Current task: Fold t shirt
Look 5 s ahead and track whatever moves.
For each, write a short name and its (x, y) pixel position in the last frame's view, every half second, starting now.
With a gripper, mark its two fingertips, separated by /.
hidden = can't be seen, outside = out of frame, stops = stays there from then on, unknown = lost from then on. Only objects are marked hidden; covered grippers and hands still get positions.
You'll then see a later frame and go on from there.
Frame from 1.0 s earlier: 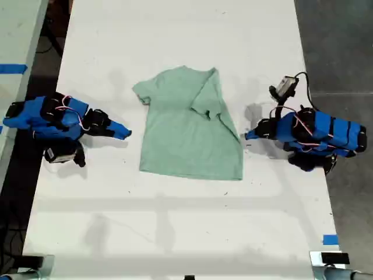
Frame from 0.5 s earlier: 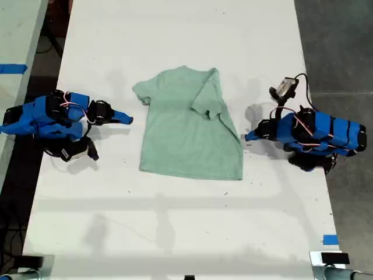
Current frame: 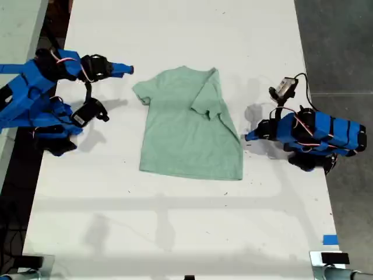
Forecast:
robot's left gripper: (132, 77)/(127, 78) (140, 75)/(131, 74) (142, 83)/(138, 83) (138, 70)/(137, 70) (187, 94)/(187, 94) (182, 78)/(182, 78) (117, 88)/(117, 89) (135, 119)/(135, 119) stops

